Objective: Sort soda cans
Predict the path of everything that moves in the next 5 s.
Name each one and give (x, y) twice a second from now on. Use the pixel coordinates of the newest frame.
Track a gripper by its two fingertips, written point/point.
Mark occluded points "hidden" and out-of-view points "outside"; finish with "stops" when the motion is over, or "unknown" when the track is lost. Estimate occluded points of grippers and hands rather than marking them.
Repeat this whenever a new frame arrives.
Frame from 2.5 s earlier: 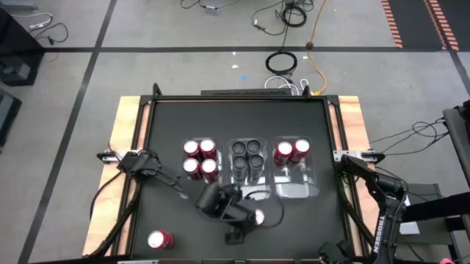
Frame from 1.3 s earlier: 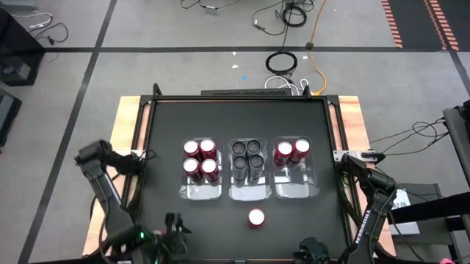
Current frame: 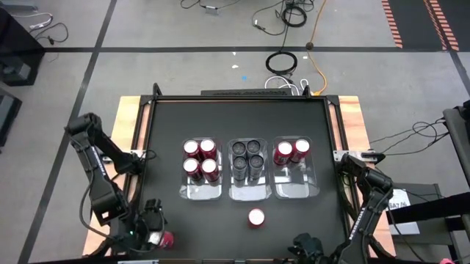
red soda can: (161, 240) (161, 240) (161, 240) (161, 240) (162, 239) (170, 238) (205, 229) hidden hidden hidden hidden
robot's left gripper: (166, 225)/(159, 249) (165, 232)/(160, 255) (163, 229)/(160, 252) (164, 230)/(161, 252) (164, 231)/(161, 252) (169, 230)/(168, 248) (202, 217)/(204, 235) (234, 206)/(239, 222) (242, 208)/(248, 224) stops
robot's right gripper: (274, 260)/(288, 250) (273, 258)/(287, 249) (273, 259)/(286, 249) (272, 260)/(286, 250) (272, 260)/(286, 250) (273, 261)/(286, 250) outside/(296, 258) outside outside stops

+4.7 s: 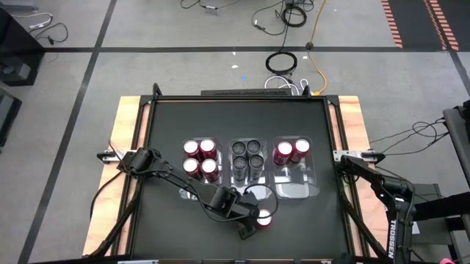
robot's left gripper: (244, 206)/(253, 224) (241, 207)/(249, 225) (243, 205)/(249, 227) (225, 194)/(221, 218) (219, 195)/(213, 220) (206, 185)/(201, 208) (193, 153)/(192, 174) (190, 147)/(190, 167) (179, 135)/(181, 154) (176, 136)/(177, 155) (176, 136)/(177, 155)
robot's right gripper: outside outside outside outside/(294, 254) (248, 258)/(259, 241) (236, 246)/(248, 228) (243, 245)/(253, 225) (251, 240)/(262, 222) (242, 231)/(255, 217) (232, 232)/(246, 220) (236, 222)/(250, 210)

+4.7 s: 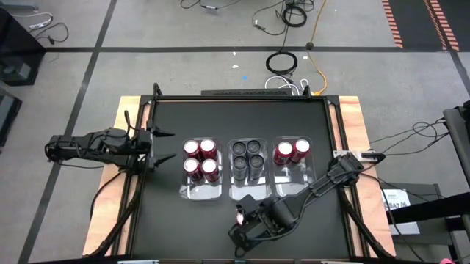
red soda can: (245, 220) (245, 220) hidden hidden hidden (242, 212) (267, 183) (298, 173) (301, 168) stops
robot's right gripper: (235, 229)/(250, 217) (236, 222)/(249, 209) (236, 223)/(249, 209) (239, 225)/(251, 211) (239, 224)/(249, 212) (239, 218)/(249, 204) (265, 189)/(277, 178) (294, 174)/(308, 167) (299, 169)/(313, 166) (298, 166)/(312, 164) (294, 167)/(310, 164)

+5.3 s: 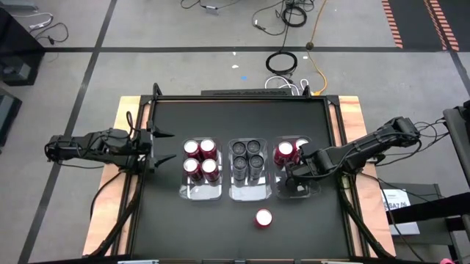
red soda can: (264, 219) (264, 219) (264, 219) (264, 219) (264, 219) (264, 219) hidden hidden hidden hidden (272, 182)
robot's right gripper: (294, 167)/(310, 164) (293, 167)/(312, 164) (291, 161)/(307, 159) (262, 174)/(279, 164) (250, 210)/(270, 201) (254, 225)/(274, 218) (256, 221)/(276, 213) (255, 221)/(275, 213) (256, 219)/(274, 214) (257, 223)/(271, 218) (258, 198)/(273, 191)

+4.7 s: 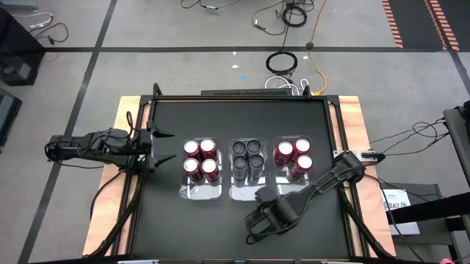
red soda can: hidden (272, 182) (287, 171) (284, 169) stops
robot's right gripper: (261, 216)/(275, 209) (267, 186)/(282, 179) (285, 174)/(300, 172) (281, 167)/(296, 165) (278, 168)/(292, 166) (276, 168)/(292, 165) (277, 166)/(294, 163) (274, 162)/(291, 157) (276, 177)/(292, 168) (283, 199)/(296, 187) (268, 188)/(275, 170)

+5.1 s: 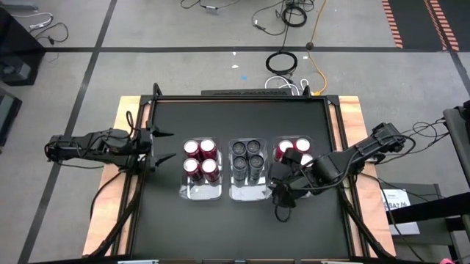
robot's left gripper: (175, 135)/(177, 155) (175, 135)/(177, 155) (175, 134)/(177, 153) (175, 134)/(177, 153) (175, 134)/(177, 153) (176, 134)/(177, 154) (187, 148)/(184, 168) stops
robot's right gripper: (268, 187)/(274, 168) (281, 183)/(281, 164) (296, 175)/(293, 158) (299, 173)/(295, 156) (299, 174)/(294, 157) stops

